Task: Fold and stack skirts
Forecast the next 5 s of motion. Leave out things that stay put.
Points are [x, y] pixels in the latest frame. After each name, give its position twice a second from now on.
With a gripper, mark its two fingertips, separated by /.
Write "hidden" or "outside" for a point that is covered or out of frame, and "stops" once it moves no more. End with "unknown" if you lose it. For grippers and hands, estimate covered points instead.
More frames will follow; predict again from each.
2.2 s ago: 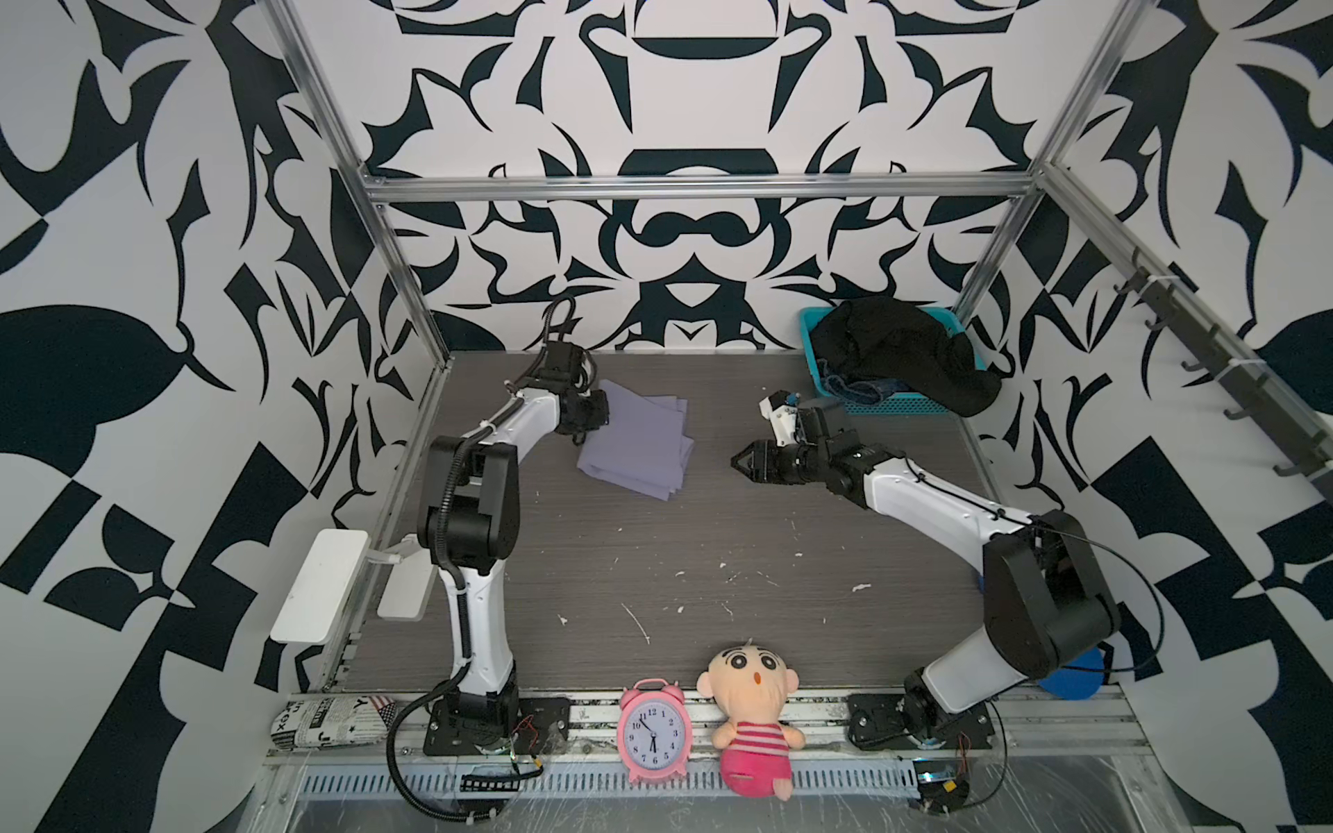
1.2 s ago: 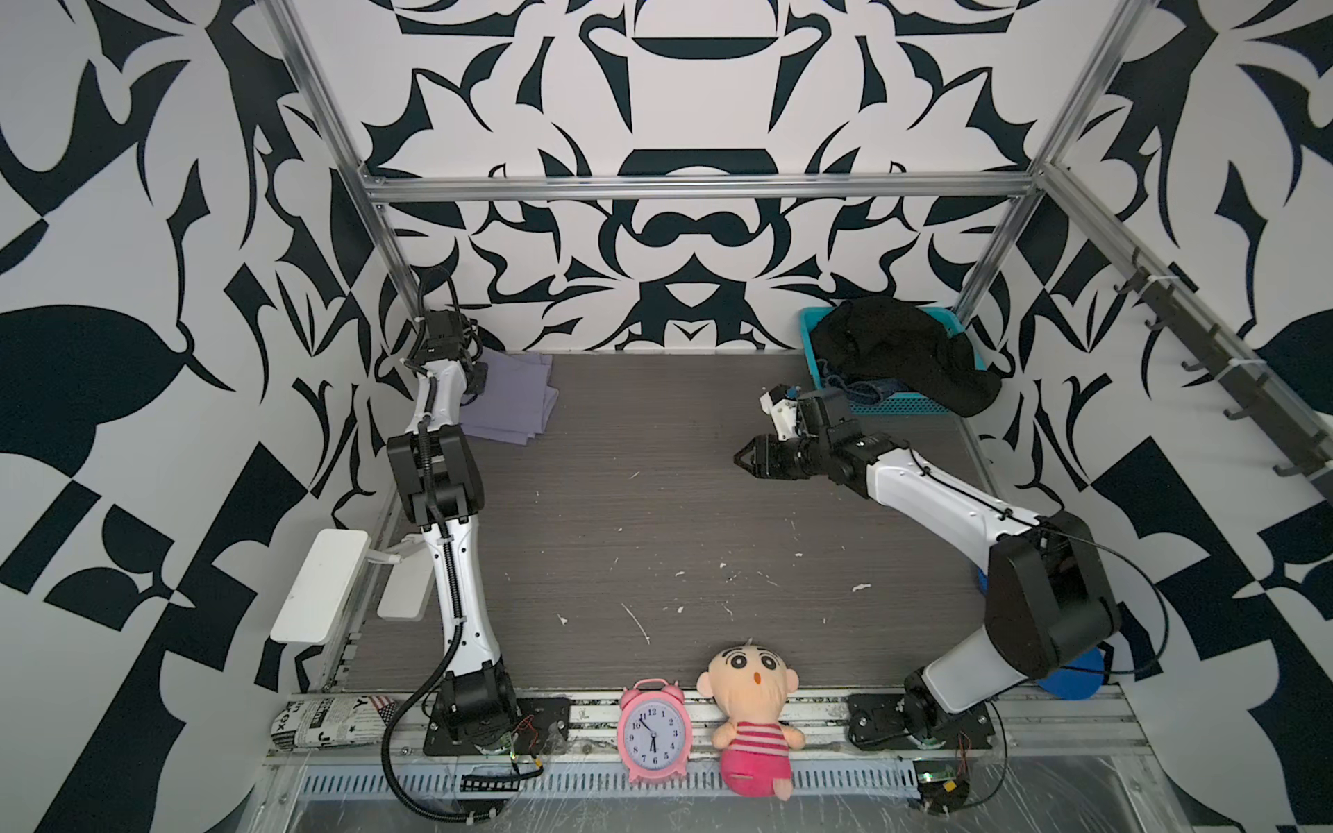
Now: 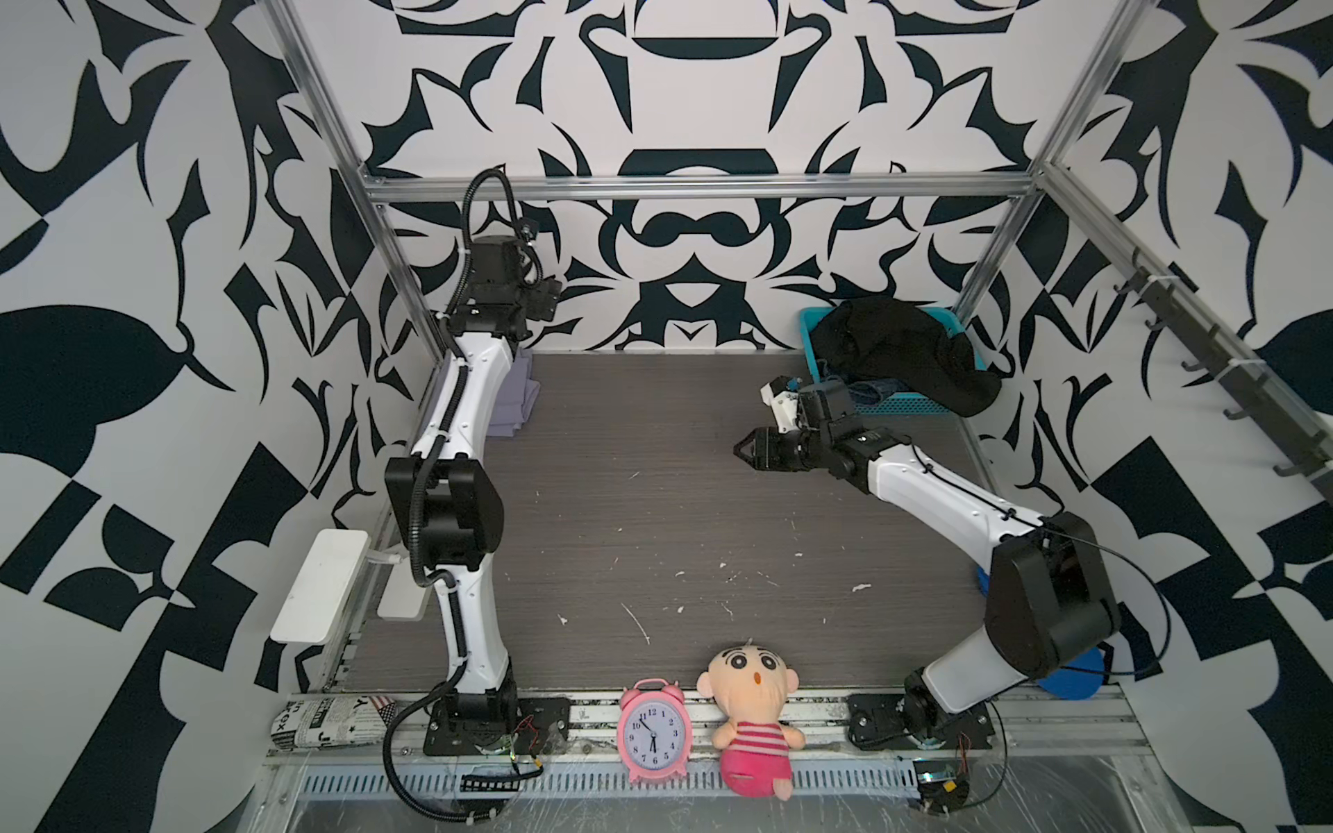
black skirt: [904, 350] [904, 350] [904, 350] [904, 350] [904, 350] [902, 348] [901, 347] [901, 348] [900, 348] [893, 342] [888, 310]
left gripper: [560, 281]/[554, 314] [669, 349]/[662, 382] [764, 394]/[756, 429] [764, 398]/[755, 434] [764, 403]/[754, 439] [764, 405]/[753, 441] [761, 404]/[751, 441] [760, 405]/[749, 442] stops
right gripper: [733, 444]/[735, 456] [768, 406]/[769, 425] [819, 350]/[819, 377] [835, 346]/[835, 369] [852, 342]/[852, 361] [868, 332]/[868, 347] [885, 297]/[884, 313] [887, 281]/[885, 300] [860, 327]/[859, 342] [851, 338]/[851, 351] [874, 284]/[873, 296]

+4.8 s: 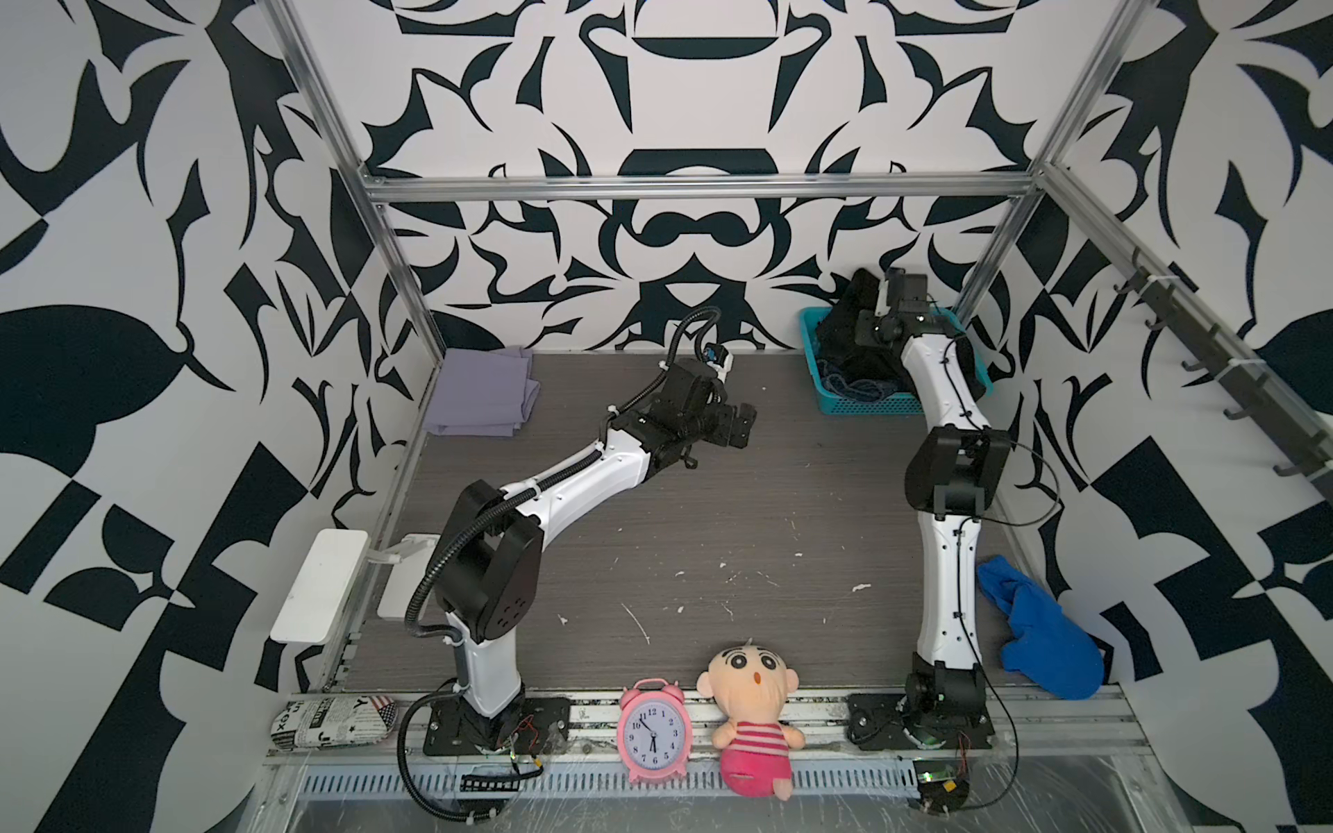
black skirt: [885, 335] [891, 281] [798, 396] [740, 475] [712, 514] [712, 514] [712, 514] [712, 514] [713, 514] [721, 514] [737, 515]
left gripper: [756, 408]/[746, 446] [750, 412]/[737, 452] [669, 411]/[657, 465] [657, 424]/[648, 470] [673, 449]/[666, 484] [694, 483]/[686, 518] [685, 513]/[679, 545] [669, 510]/[663, 544] [676, 530]/[671, 555] [690, 521]/[688, 531] [702, 473]/[700, 486]
right gripper: [858, 323]/[858, 335] [891, 239]/[889, 252] [850, 338]/[848, 351] [791, 389]/[790, 407] [755, 424]/[756, 447] [764, 464]/[766, 487] [762, 454]/[764, 477] stops

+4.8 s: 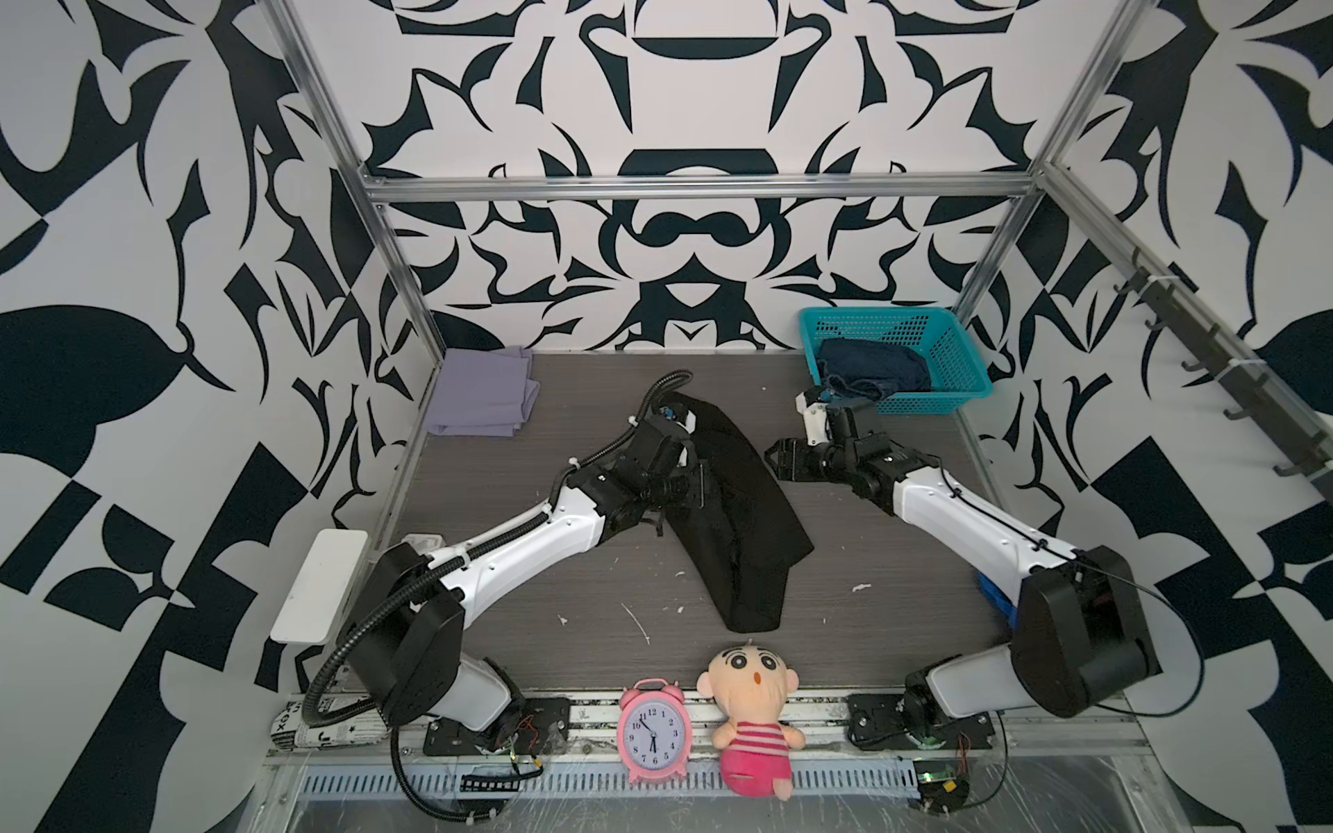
black skirt: [735, 514] [741, 517] [746, 519] [750, 521] [736, 509] [721, 496] [687, 436] [672, 411] [686, 438] [688, 475] [687, 483]
left gripper: [704, 487]/[702, 498] [698, 444]/[696, 462] [691, 401]/[691, 426] [687, 392]/[684, 413] [673, 384]/[671, 399] [656, 369]/[656, 379] [609, 352]/[611, 362] [573, 357]/[575, 369] [594, 351]/[594, 362] [588, 359]/[593, 393] [574, 465]/[582, 499]
right gripper: [764, 450]/[769, 471] [781, 460]/[783, 483] [798, 471]/[797, 496] [819, 496]/[815, 521] [814, 501]/[811, 520] [804, 500]/[802, 512] [826, 424]/[824, 437] [850, 375]/[847, 387] [831, 359]/[829, 372] [808, 354]/[814, 385] [792, 479]/[793, 503]

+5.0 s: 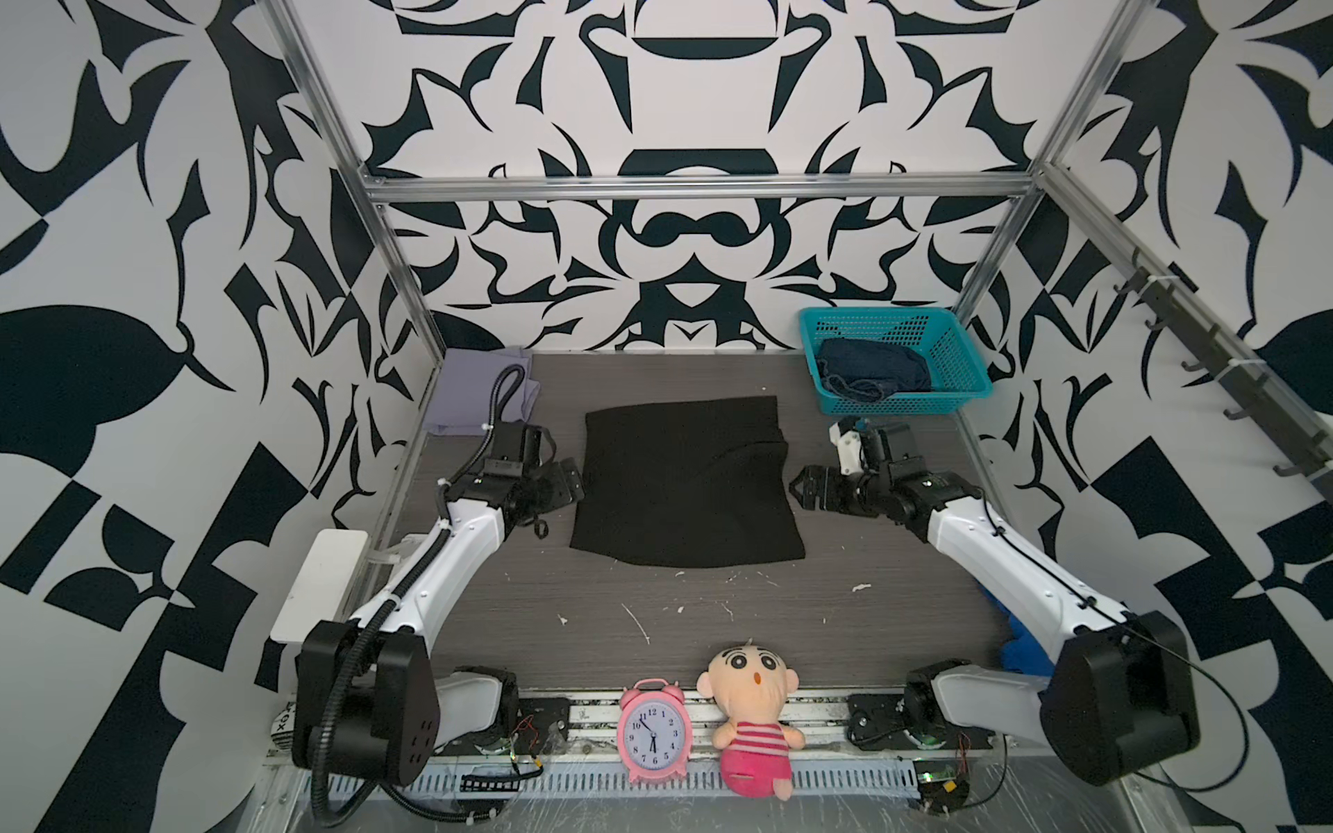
black skirt: [687, 483] [688, 482] [689, 481] [691, 474] [690, 460] [701, 443] [701, 441] [663, 474] stops
left gripper: [573, 462]/[581, 498] [585, 500]/[590, 522] [595, 532]/[597, 543] [588, 513]/[590, 523] [567, 453]/[570, 464] [536, 386]/[540, 400] [543, 363]/[547, 377] [566, 341]/[574, 373] [565, 390]/[571, 425] [556, 460]/[563, 491] [551, 491]/[554, 507]
right gripper: [792, 477]/[794, 502] [792, 504]/[792, 522] [796, 527]/[796, 539] [802, 507]/[802, 520] [824, 447]/[823, 459] [876, 375]/[874, 388] [866, 346]/[865, 359] [792, 317]/[788, 346] [774, 381]/[783, 408] [761, 486]/[762, 514] [749, 537]/[747, 563]

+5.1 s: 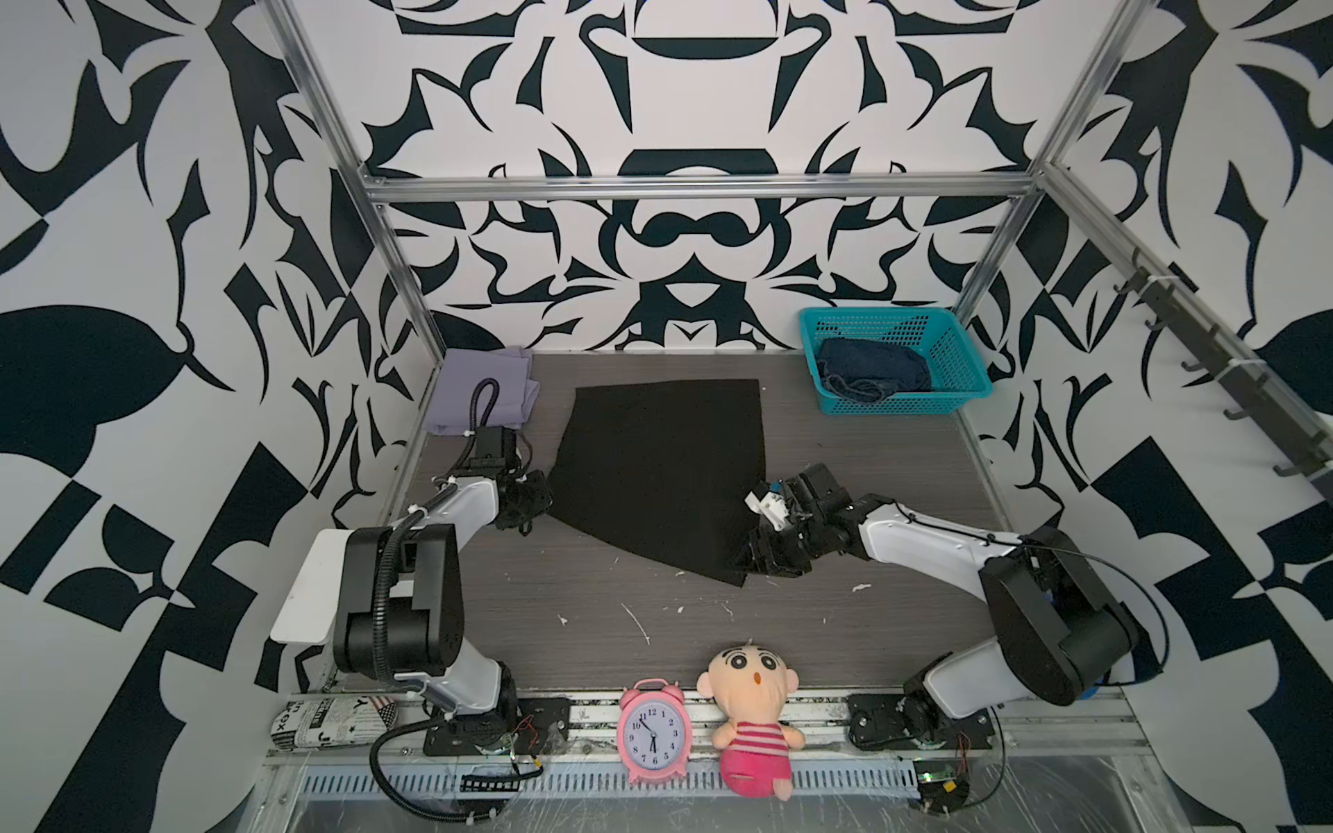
left gripper: [550, 496]/[552, 506] [548, 491]/[548, 502] [549, 494]/[549, 504] [550, 496]/[550, 506] [550, 498]/[550, 509] [553, 511]/[553, 525] [556, 522]/[558, 536] [556, 525]/[558, 537] [555, 527]/[557, 539] stops
right gripper: [746, 546]/[744, 571] [748, 546]/[746, 566] [753, 553]/[752, 569] [761, 551]/[762, 562] [770, 540]/[772, 551] [775, 546]/[777, 559] [768, 556]/[770, 570] [772, 562]/[774, 577] [764, 565]/[766, 579] stops

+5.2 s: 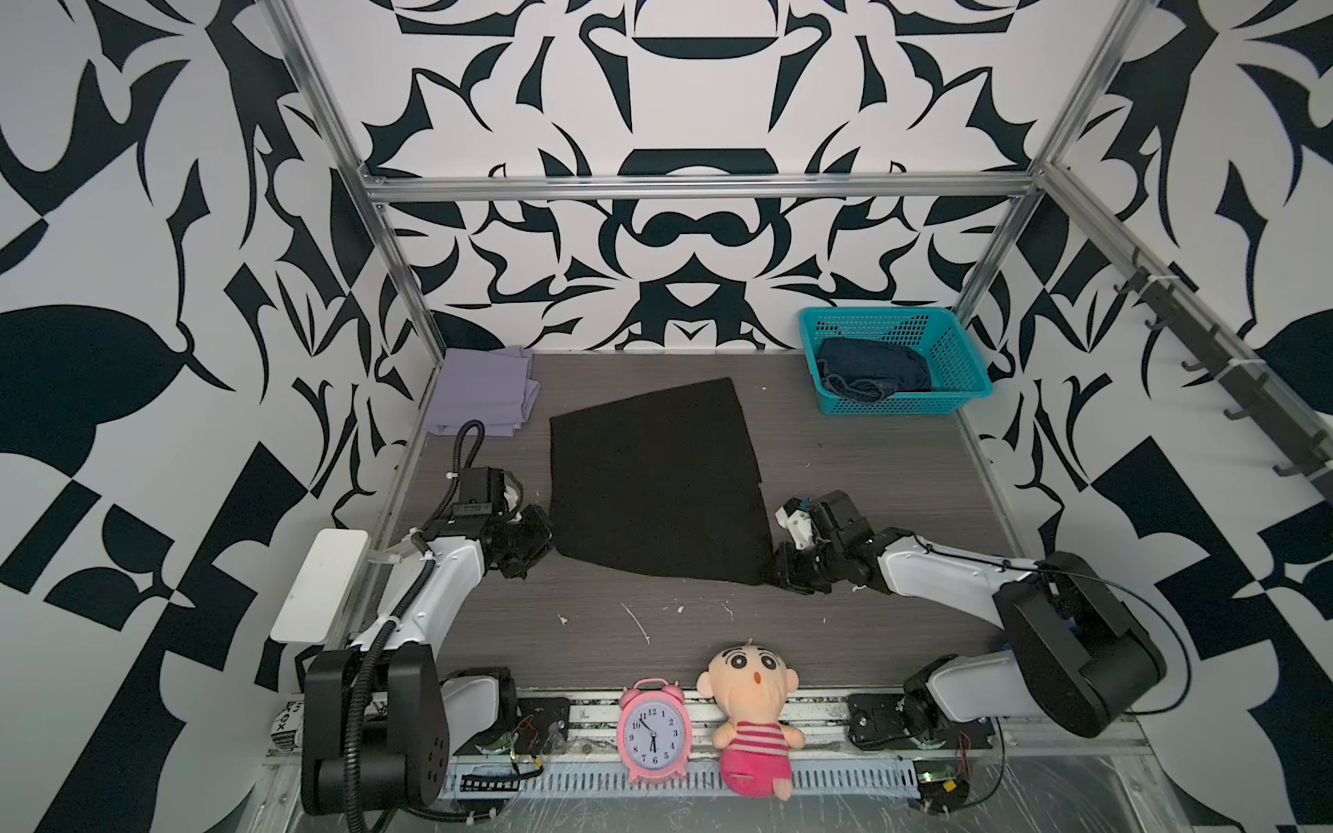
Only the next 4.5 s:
black skirt: [660, 483] [658, 477] [657, 485] [654, 476] [652, 471] [652, 471] [654, 476] [664, 450] stops
left gripper: [550, 535]/[552, 546] [546, 527]/[548, 537] [545, 499]/[546, 509] [540, 467]/[540, 478] [536, 453]/[536, 463] [539, 448]/[539, 458] [539, 474]/[541, 484] [528, 433]/[530, 444] [535, 427]/[537, 439] [531, 421]/[535, 441]
right gripper: [771, 571]/[773, 583] [779, 539]/[781, 550] [776, 506]/[777, 516] [761, 459]/[761, 470] [757, 439]/[757, 449] [754, 435]/[754, 446] [766, 463]/[766, 474] [769, 413]/[769, 424] [755, 410]/[755, 421] [764, 404]/[766, 425]

